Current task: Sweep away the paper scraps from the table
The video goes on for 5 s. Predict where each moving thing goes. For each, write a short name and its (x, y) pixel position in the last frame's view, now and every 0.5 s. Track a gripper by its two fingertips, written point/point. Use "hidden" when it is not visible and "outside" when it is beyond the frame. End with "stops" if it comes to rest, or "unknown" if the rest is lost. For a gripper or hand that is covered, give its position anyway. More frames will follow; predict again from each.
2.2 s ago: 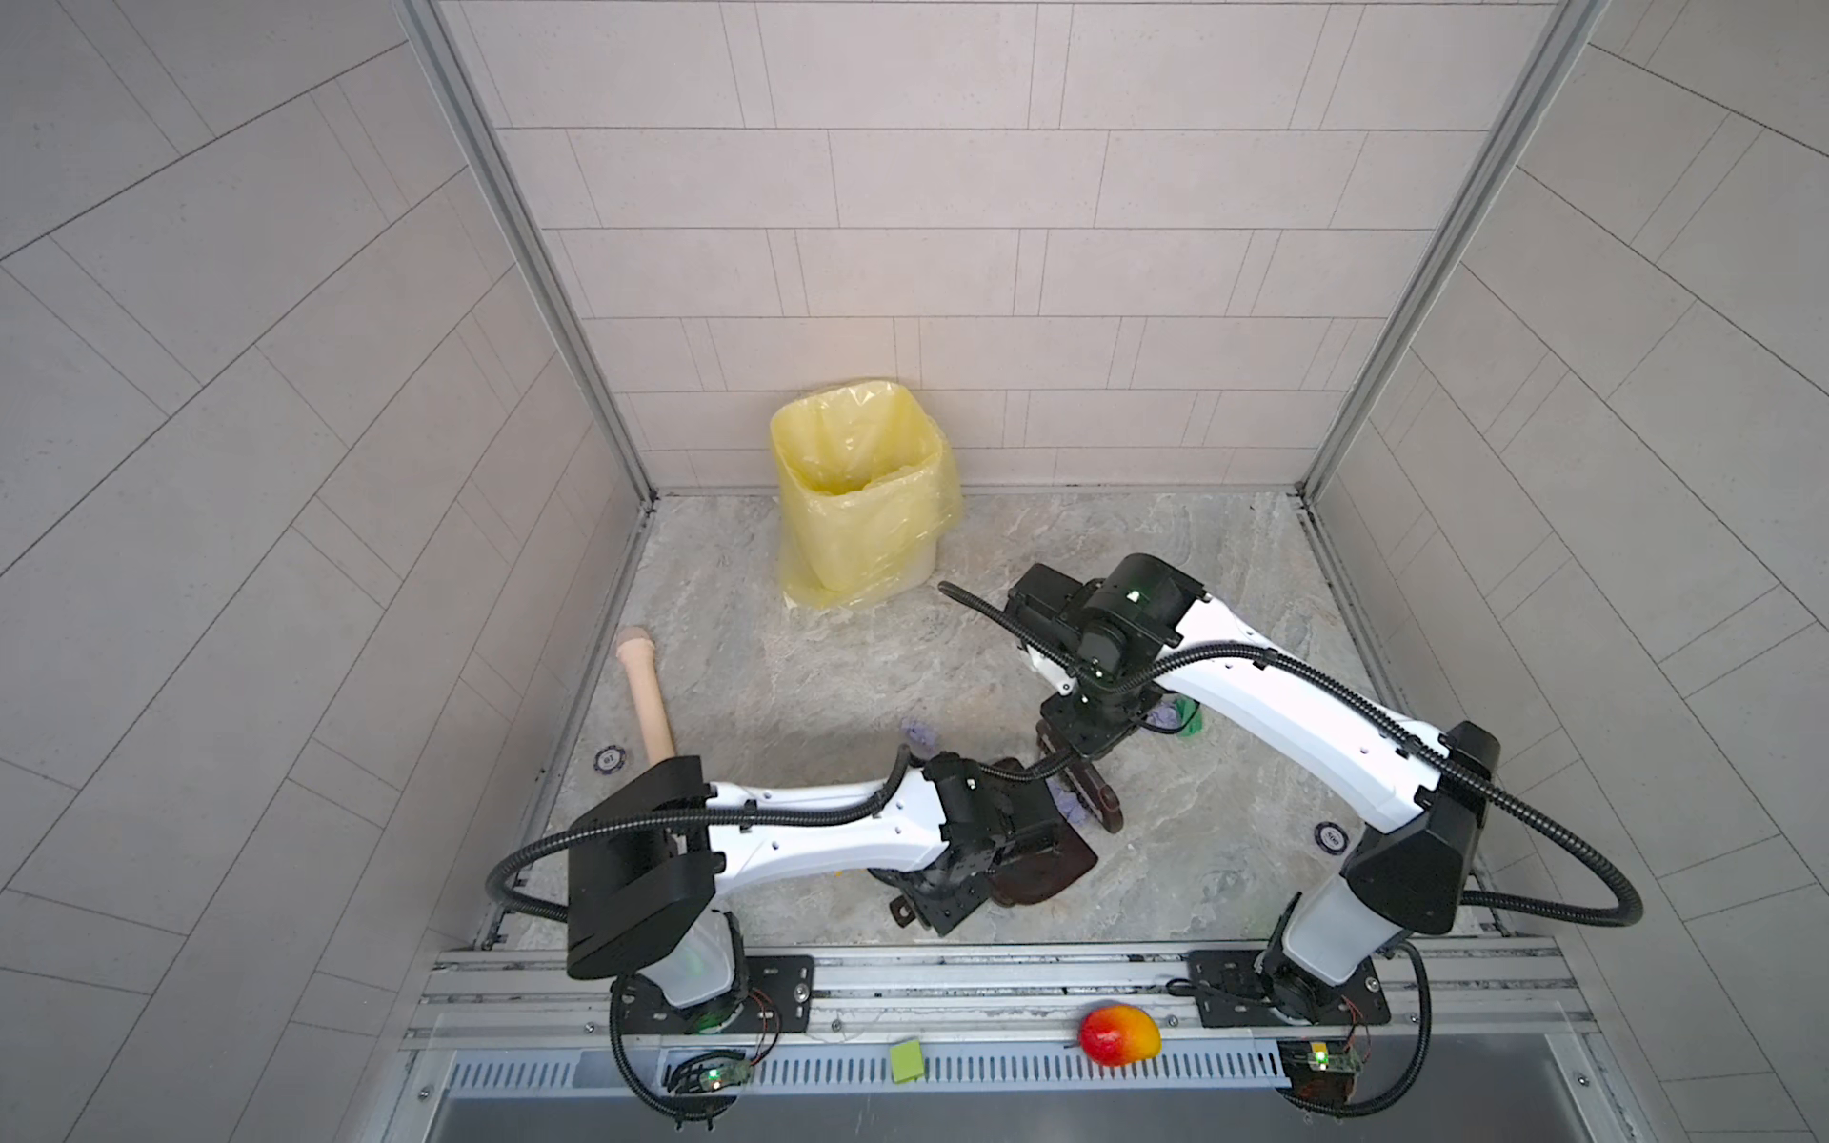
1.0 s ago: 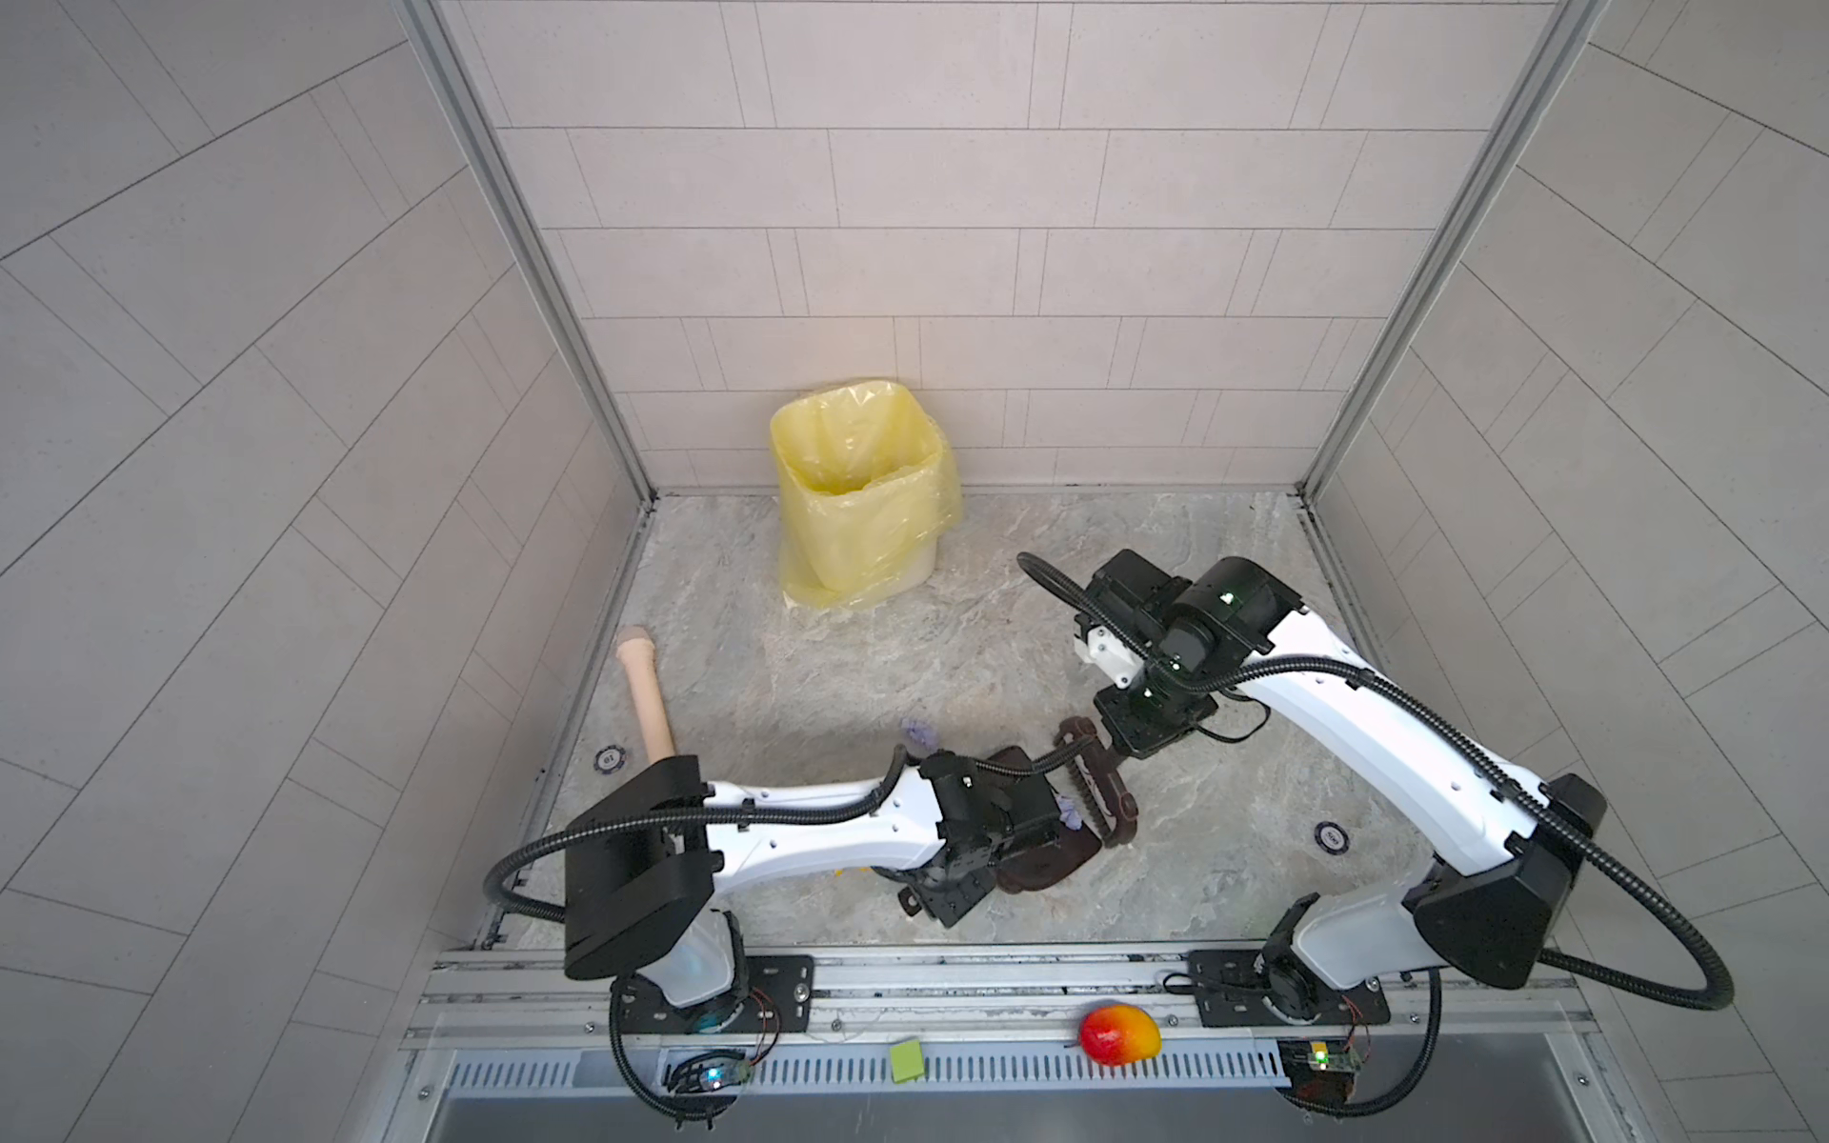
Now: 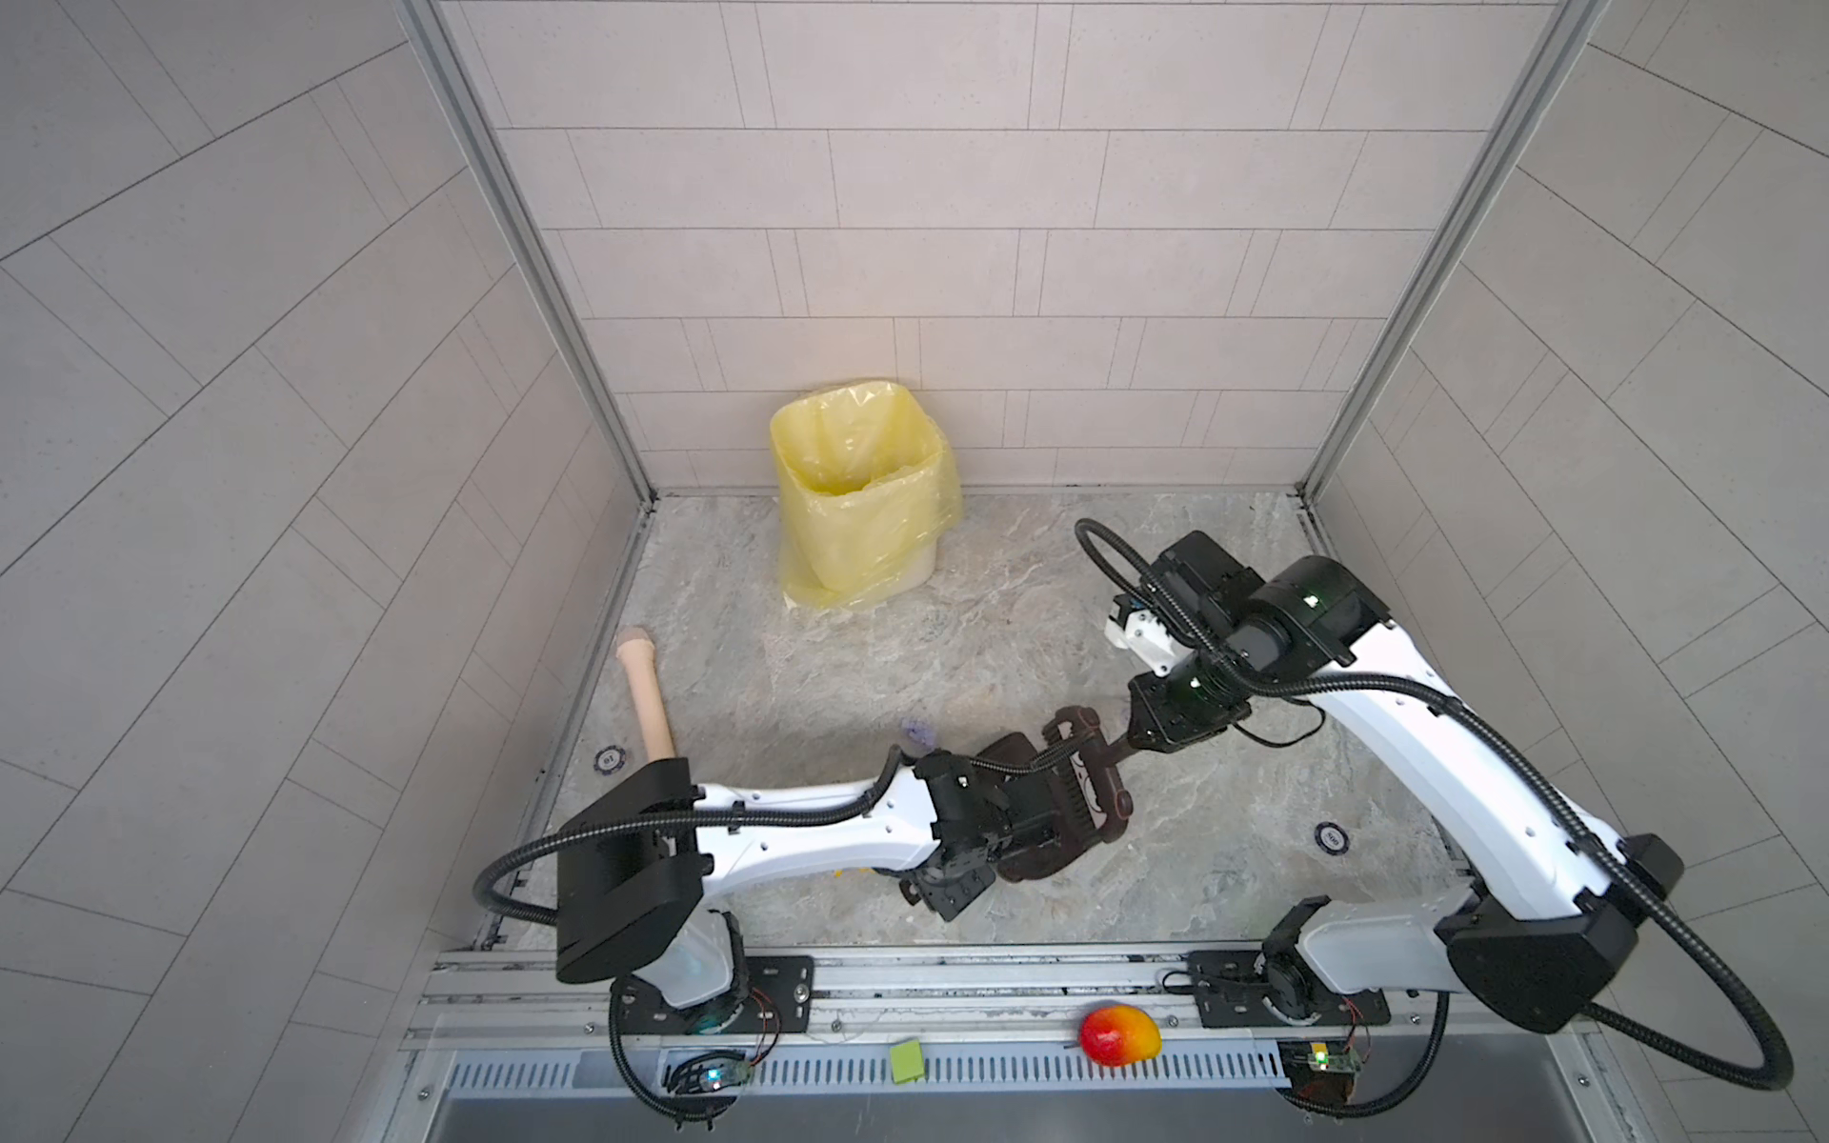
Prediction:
brown dustpan: (1029, 812) (1018, 756) (963, 665) (874, 564) (770, 512) (754, 461) (785, 428) (805, 408) (825, 402) (829, 374) (883, 407)
brown hand brush: (1100, 766) (1152, 736) (1166, 736) (1156, 735) (1147, 740) (1139, 745) (1138, 754) (1141, 756) (1143, 760) (1146, 755) (1164, 708)
purple paper scrap: hidden hidden hidden hidden (786, 526) (776, 480) (803, 460) hidden hidden hidden hidden
left gripper: (977, 820)/(989, 837) (968, 772)/(981, 790) (920, 691)/(935, 707) (835, 598)/(852, 611) (735, 544)/(755, 553) (725, 486)/(745, 492) (761, 444)/(780, 453) (803, 425)/(817, 437) (833, 429)/(845, 441) (834, 414)/(850, 426) (870, 454)/(887, 466)
right gripper: (1123, 734)/(1132, 752) (1182, 715)/(1186, 732) (1200, 717)/(1203, 734) (1193, 718)/(1196, 735) (1184, 720)/(1187, 737) (1179, 723)/(1183, 740) (1178, 729)/(1184, 746) (1181, 730)/(1187, 747) (1183, 734)/(1189, 752) (1185, 730)/(1191, 747) (1196, 688)/(1200, 705)

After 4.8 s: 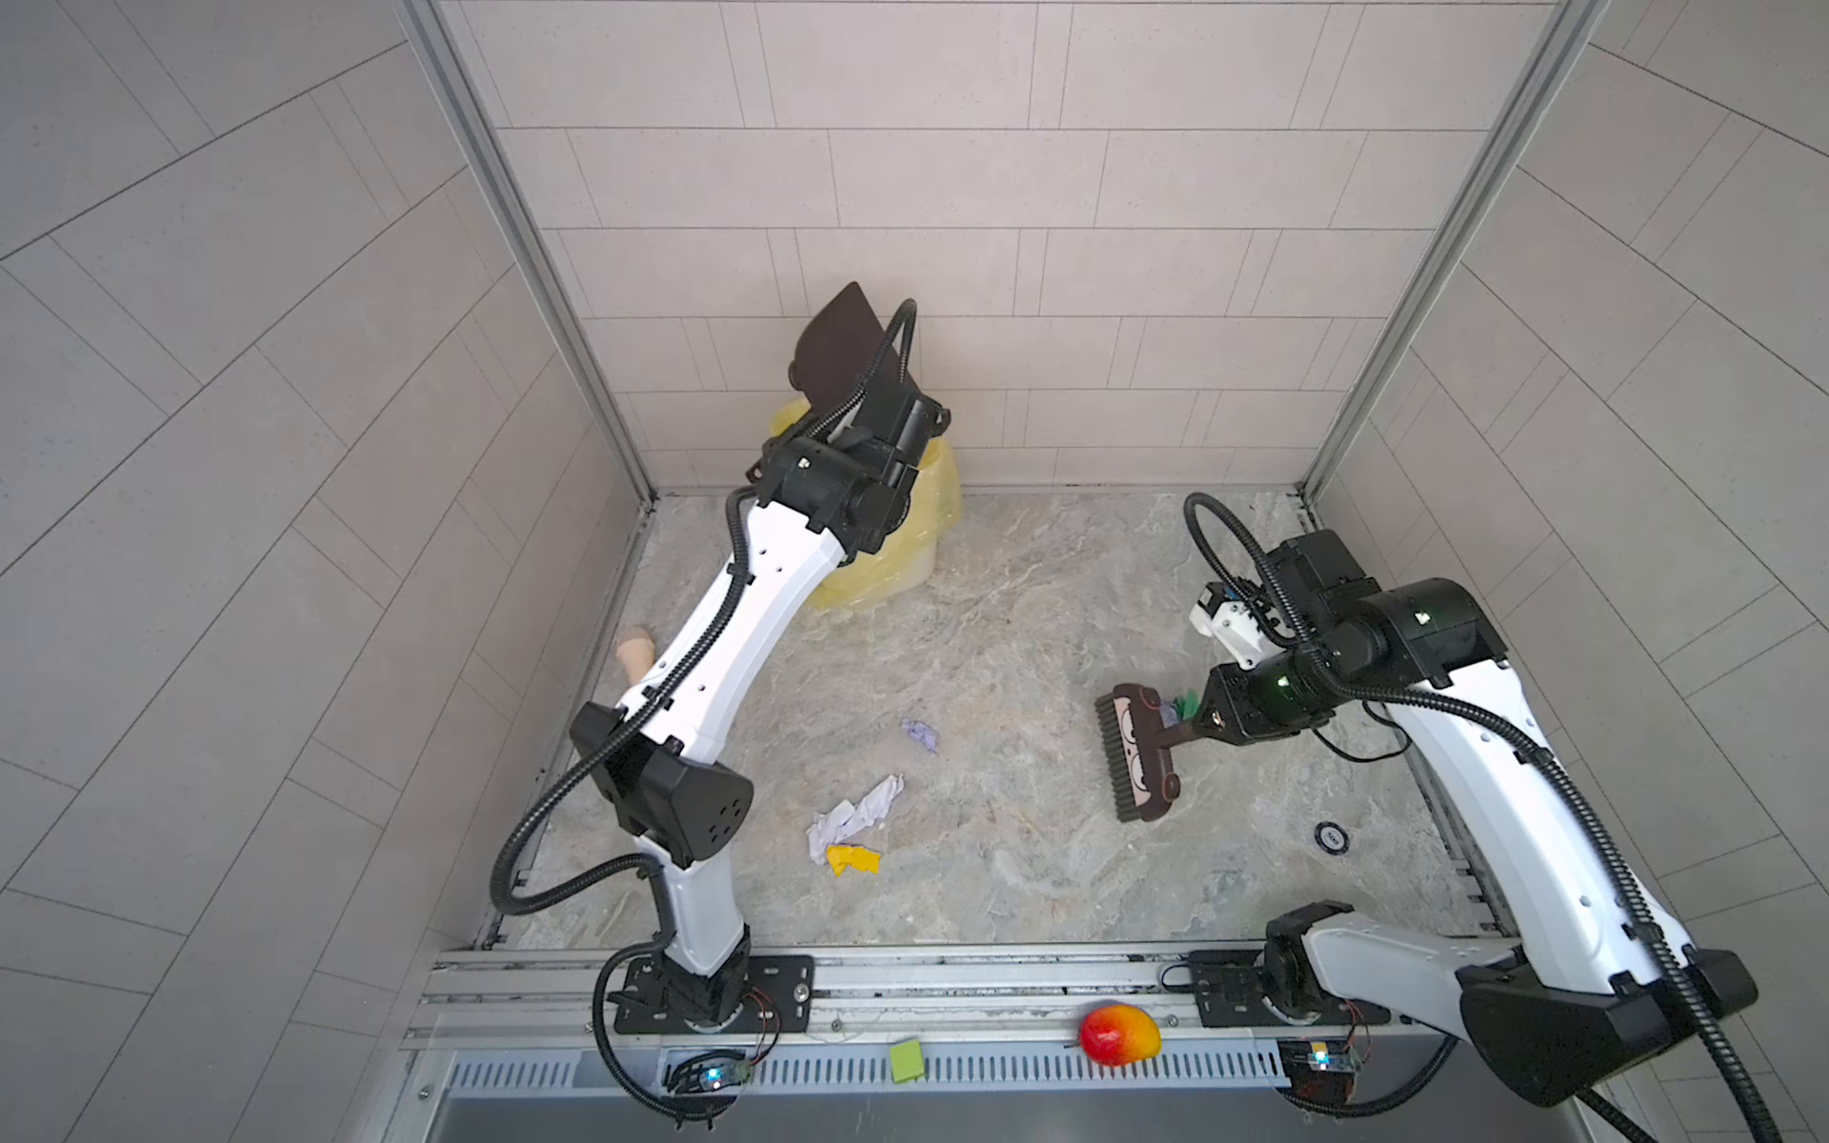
brown dustpan: (846, 357) (957, 506) (983, 643) (997, 696) (1003, 723) (1032, 797) (1046, 823) stops
brown hand brush: (1152, 746) (1189, 632) (1163, 627) (1153, 649) (1132, 692) (1154, 683) (1157, 706) (1146, 724) (1143, 729) (1157, 734) (1112, 760)
purple paper scrap: (1152, 714) (1152, 714) (1152, 714) (1150, 718) (1123, 749) (1112, 769) (1112, 769) (1112, 769) (1112, 769) (1112, 769) (1083, 792)
left gripper: (846, 409)/(863, 420) (917, 546)/(934, 557) (937, 666)/(952, 681) (949, 712)/(963, 729) (955, 734)/(969, 752) (974, 800)/(986, 817) (992, 823)/(1003, 840) stops
right gripper: (1189, 720)/(1195, 737) (1209, 623)/(1212, 640) (1175, 614)/(1184, 632) (1156, 632)/(1167, 650) (1137, 672)/(1149, 689) (1163, 666)/(1175, 683) (1157, 680)/(1169, 697) (1143, 695)/(1154, 712) (1143, 700)/(1154, 717) (1157, 703)/(1169, 720) (1120, 729)/(1132, 746)

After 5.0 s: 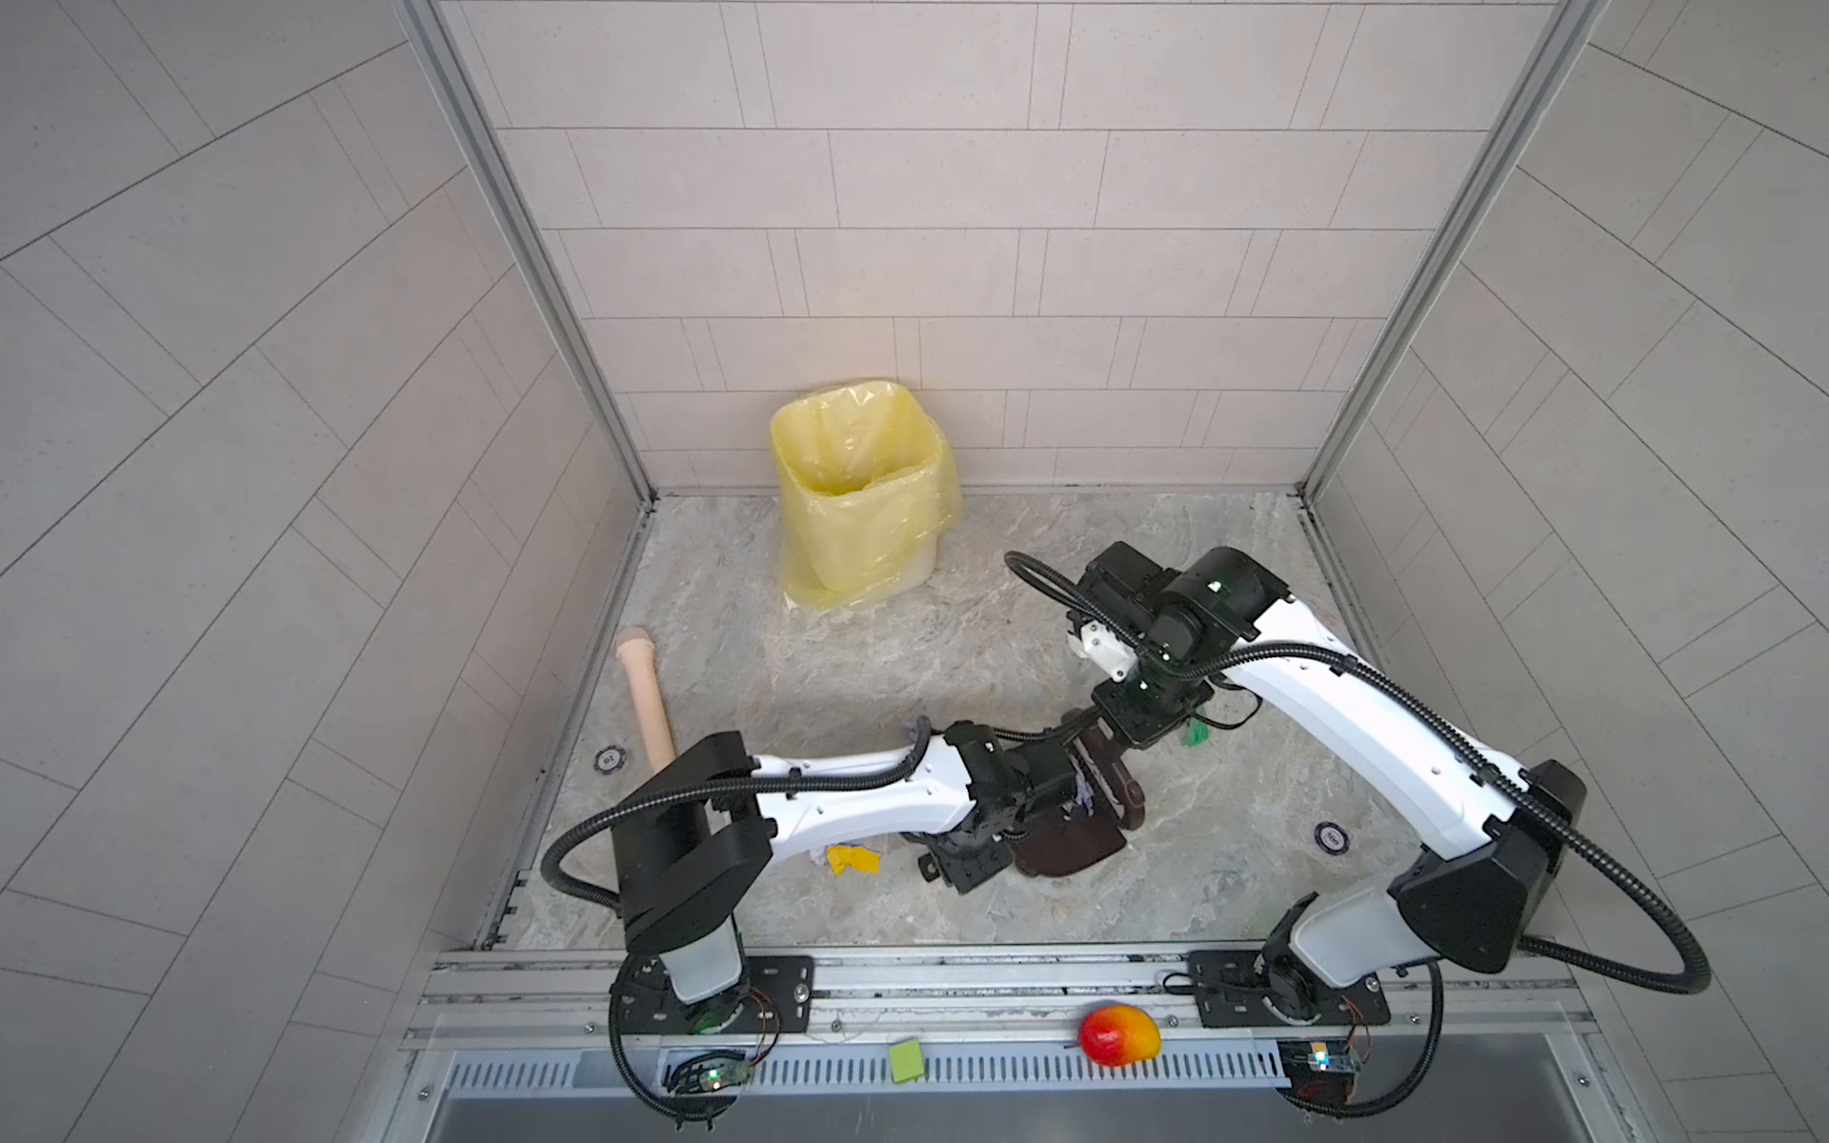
brown dustpan: (1057, 823) (1056, 815) (1055, 803) (1029, 731) (966, 647) (864, 594) (775, 525) (782, 466) (794, 436) (796, 396) (826, 417)
brown hand brush: (1112, 760) (1129, 746) (1149, 729) (1152, 745) (1142, 743) (1138, 743) (1131, 746) (1127, 751) (1115, 758) stops
purple paper scrap: (1083, 792) (1069, 798) (1057, 797) (1036, 723) (974, 645) (872, 598) (789, 528) (798, 474) (814, 454) hidden hidden
left gripper: (1003, 823)/(1015, 840) (1002, 817)/(1013, 834) (1000, 806)/(1012, 823) (973, 747)/(985, 764) (916, 670)/(931, 687) (824, 621)/(841, 636) (738, 559)/(758, 570) (747, 493)/(767, 502) (765, 455)/(785, 464) (794, 419)/(808, 430) (829, 443)/(843, 454)
right gripper: (1120, 729)/(1132, 746) (1146, 719)/(1156, 736) (1174, 709)/(1180, 726) (1179, 722)/(1185, 740) (1174, 720)/(1179, 737) (1170, 718)/(1175, 735) (1166, 717)/(1172, 735) stops

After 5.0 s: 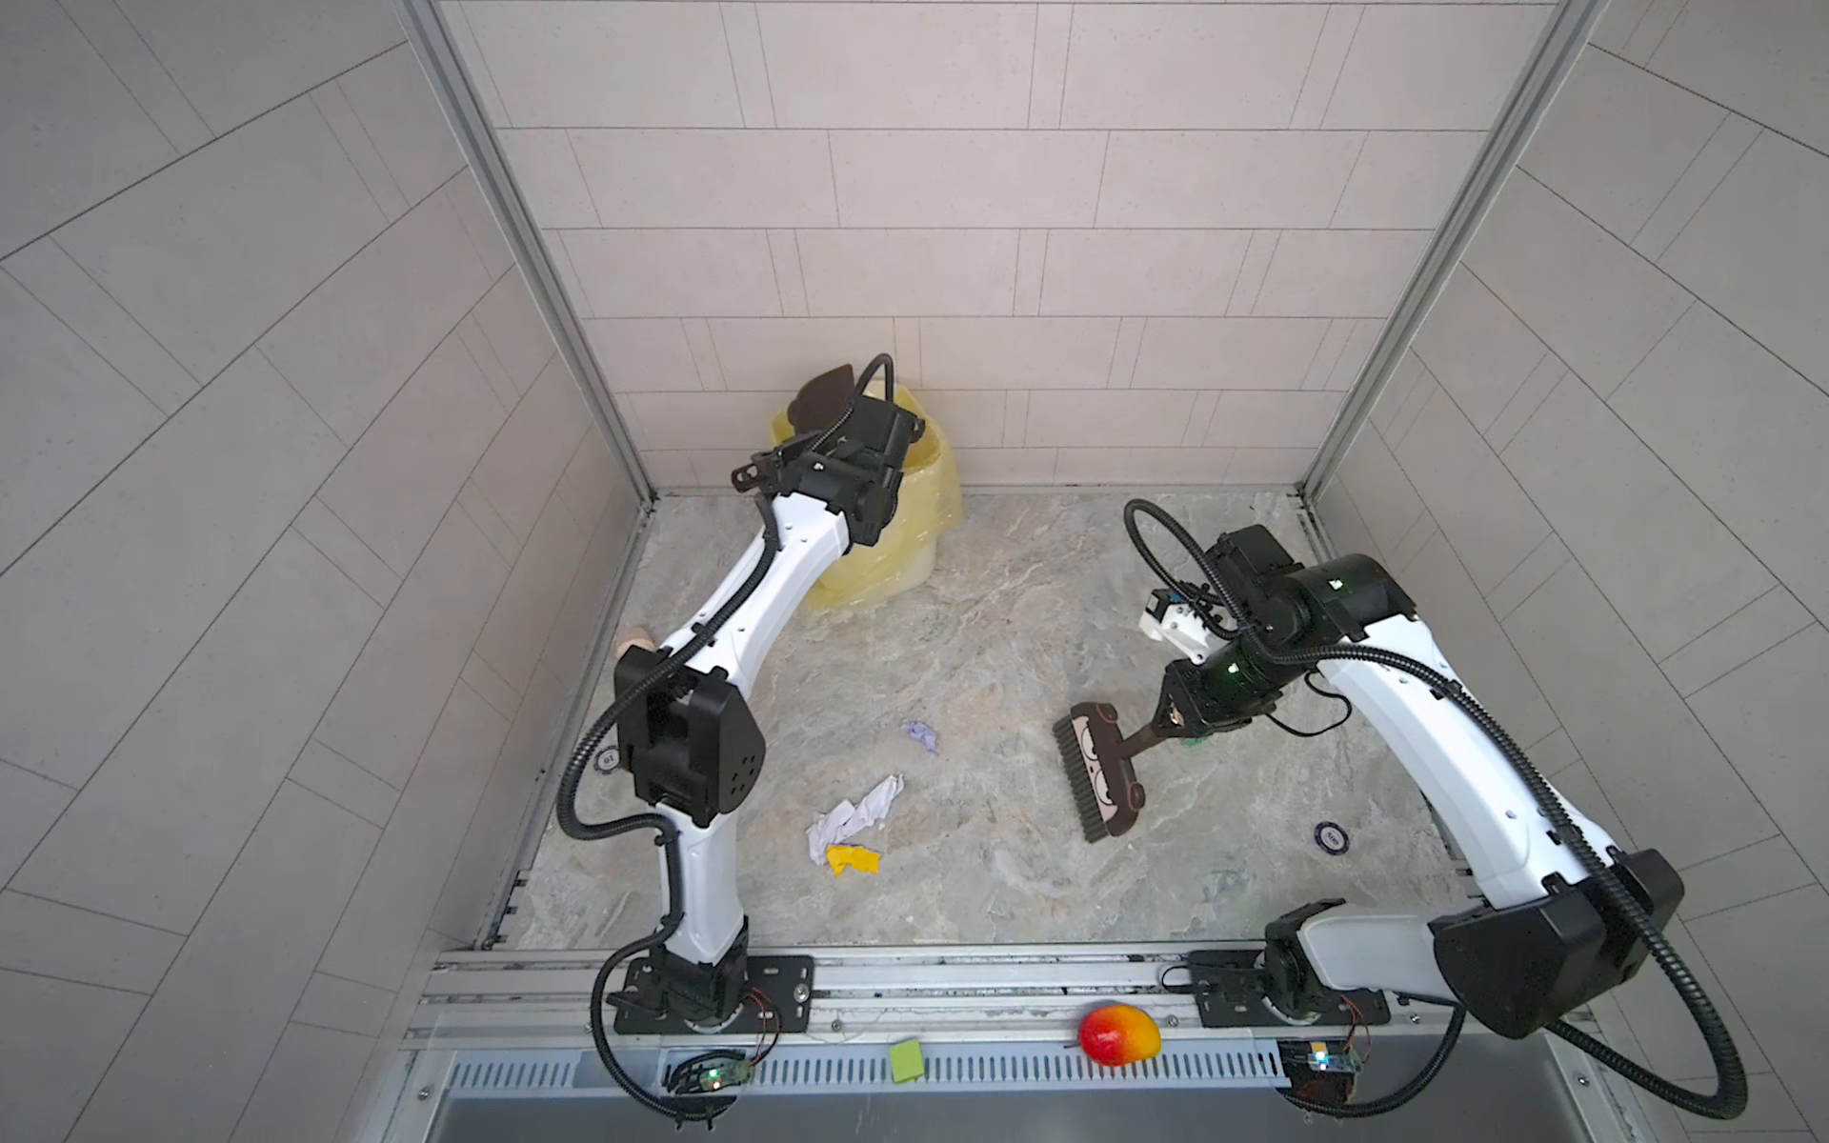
brown dustpan: (826, 417) (829, 403) (840, 371) (934, 427) (1017, 589) (1040, 700) (1060, 763) (1060, 780) (1069, 792) (1079, 796) (1087, 794)
brown hand brush: (1115, 763) (1112, 763) (1120, 729) (1203, 666) (1257, 666) (1238, 669) (1217, 677) (1189, 692) (1192, 694) (1207, 704) (1174, 720)
green paper scrap: (1195, 723) (1195, 723) (1195, 723) (1195, 723) (1195, 723) (1195, 723) (1195, 723) (1166, 740) (1143, 749) (1143, 749) (1131, 759)
left gripper: (829, 443)/(843, 454) (829, 434)/(843, 446) (840, 417)/(857, 429) (913, 474)/(930, 486) (977, 614)/(992, 632) (989, 709)/(1000, 726) (1009, 766)/(1020, 783) (1009, 783)/(1020, 800) (1015, 794)/(1026, 812) (1025, 796)/(1036, 813) (1033, 794)/(1044, 812)
right gripper: (1152, 720)/(1160, 737) (1149, 720)/(1157, 737) (1157, 697)/(1166, 714) (1218, 648)/(1225, 665) (1252, 646)/(1263, 663) (1235, 643)/(1246, 660) (1215, 652)/(1226, 669) (1197, 663)/(1209, 680) (1197, 666)/(1209, 683) (1202, 672)/(1213, 689) (1176, 689)/(1187, 706)

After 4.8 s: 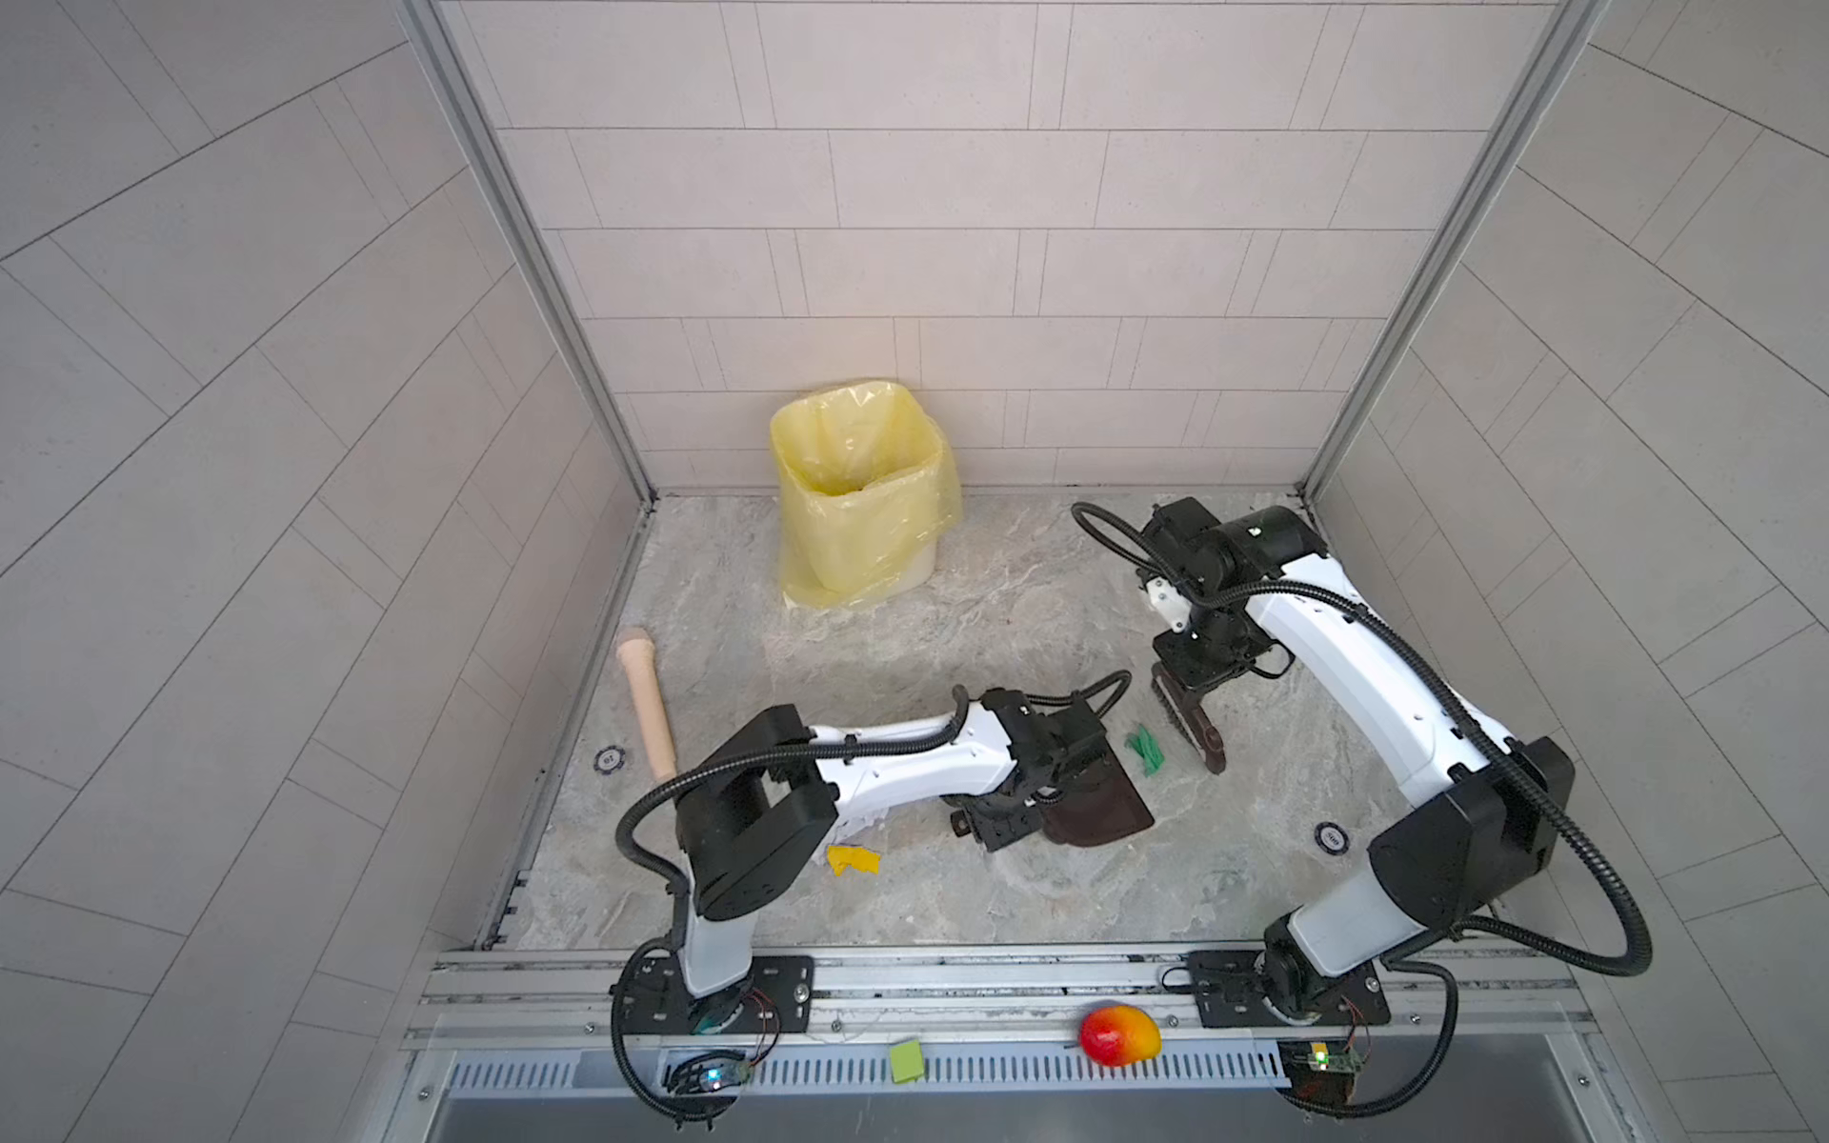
brown dustpan: (1086, 794) (1089, 794) (1087, 791) (1089, 783) (1080, 737) (993, 655) (886, 574) (804, 530) (759, 478) (784, 433) (820, 424)
brown hand brush: (1195, 709) (1143, 737) (1155, 724) (1169, 714) (1200, 700) (1183, 700) (1172, 697) (1170, 699) (1167, 706) (1162, 718) (1157, 723)
green paper scrap: (1143, 749) (1112, 774) (1101, 774) (1097, 769) (1089, 729) (999, 647) (895, 566) (819, 526) (779, 479) (786, 443) hidden
left gripper: (1032, 794)/(1043, 812) (1034, 794)/(1046, 812) (1033, 791)/(1044, 808) (1032, 783)/(1043, 800) (1020, 743)/(1032, 760) (940, 675)/(956, 690) (846, 606)/(863, 620) (766, 563)/(784, 574) (724, 510)/(744, 518) (759, 456)/(777, 466) (809, 442)/(825, 453)
right gripper: (1192, 677)/(1203, 694) (1152, 706)/(1163, 723) (1171, 696)/(1180, 713) (1189, 686)/(1197, 703) (1220, 680)/(1226, 697) (1209, 678)/(1214, 695) (1200, 677)/(1206, 694) (1200, 677)/(1206, 694) (1199, 682)/(1205, 699) stops

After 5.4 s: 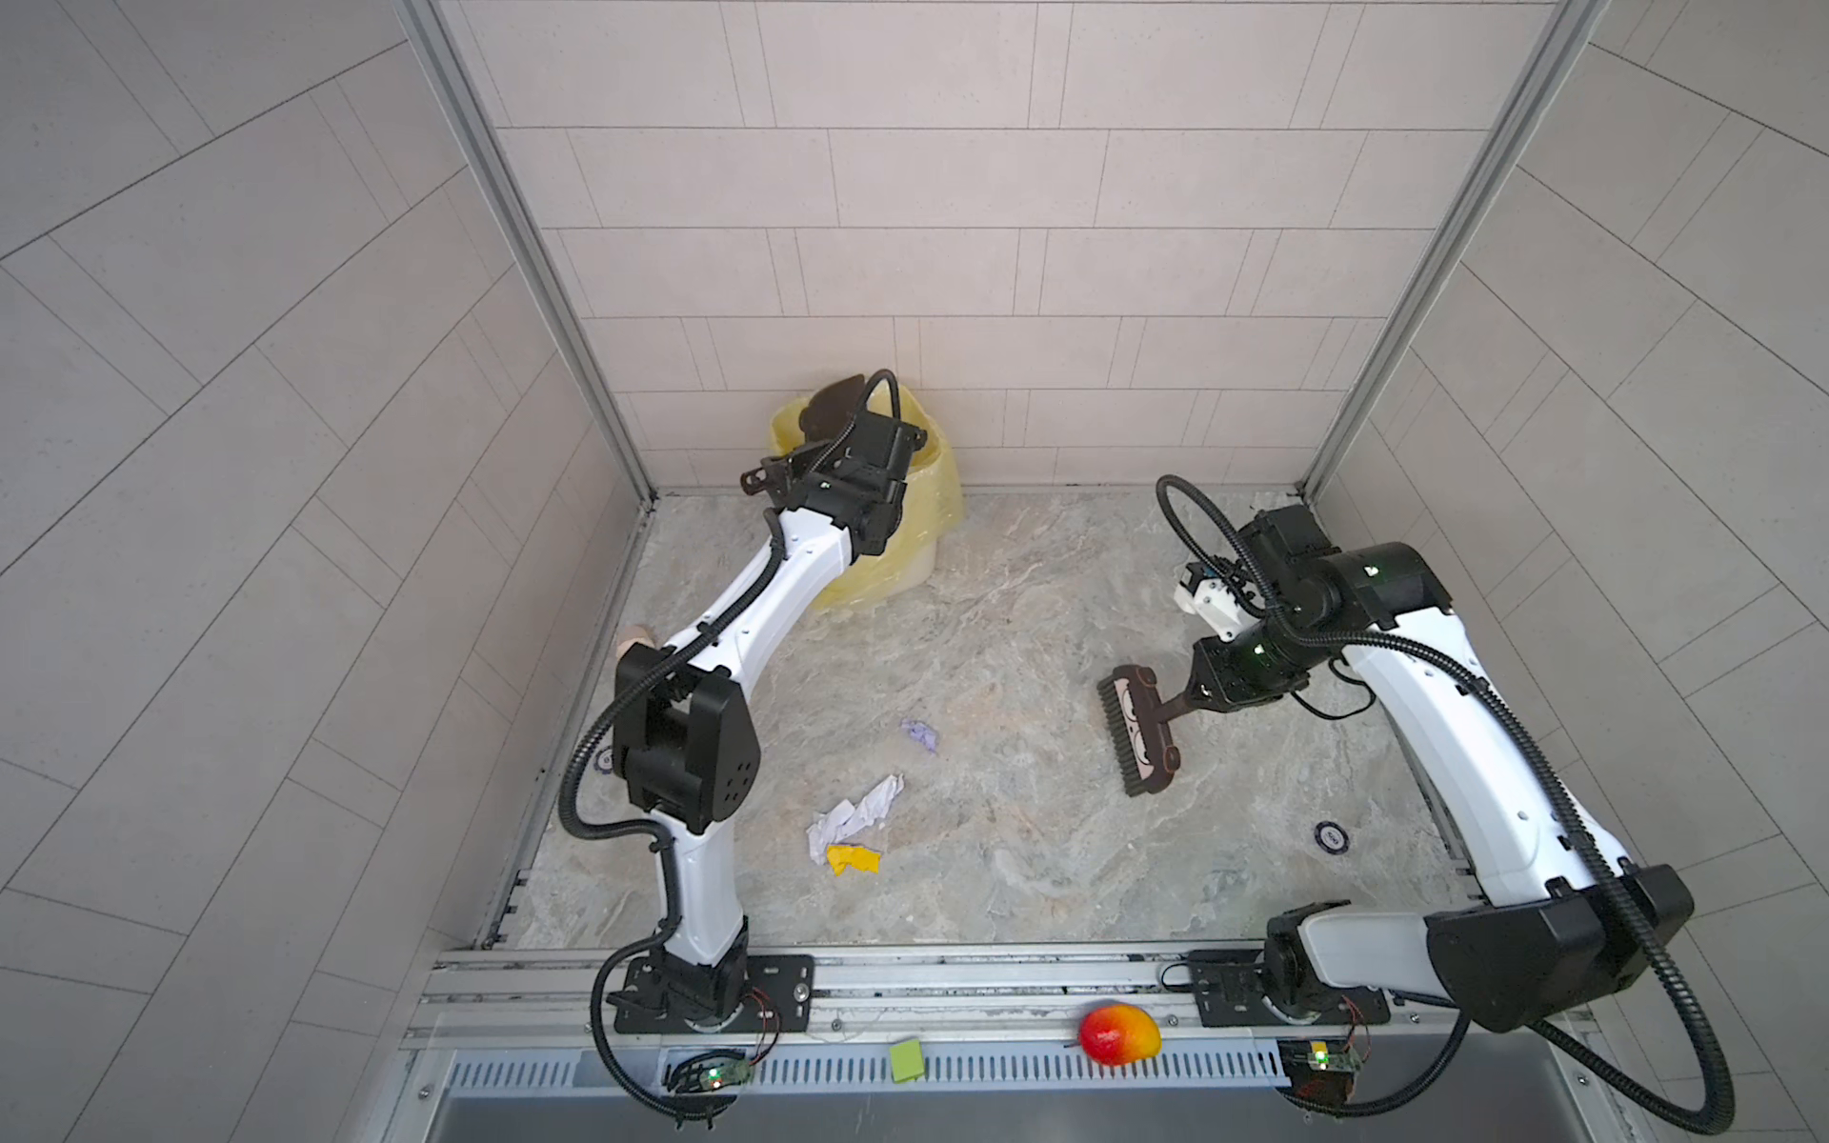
brown dustpan: (837, 426) (824, 383) (815, 384) (851, 529) (850, 570) (861, 588) (881, 603) (916, 637) (953, 675) (1015, 739) (1067, 788)
brown hand brush: (1152, 723) (1127, 723) (1013, 702) (932, 676) (937, 674) (1034, 701) (1037, 736) (1083, 750) (1147, 758) (1193, 715) (1212, 703)
small purple paper scrap: (920, 734) (920, 734) (920, 734) (921, 735) (929, 742) (999, 773) hidden hidden hidden hidden (1140, 760)
left gripper: (837, 451)/(852, 463) (823, 425)/(838, 435) (787, 456)/(809, 462) (811, 580)/(831, 589) (807, 617)/(827, 626) (816, 632)/(836, 642) (836, 641)/(856, 653) (869, 667)/(886, 681) (904, 697)/(919, 714) (962, 751)/(975, 768) (1012, 791)/(1024, 808)
right gripper: (1186, 692)/(1195, 709) (1163, 692)/(1171, 710) (1058, 676)/(1064, 693) (971, 650)/(977, 667) (970, 649)/(976, 666) (1066, 677)/(1072, 694) (1075, 708)/(1081, 725) (1115, 719)/(1122, 736) (1169, 725)/(1178, 742) (1209, 693)/(1218, 710) (1219, 677)/(1229, 694)

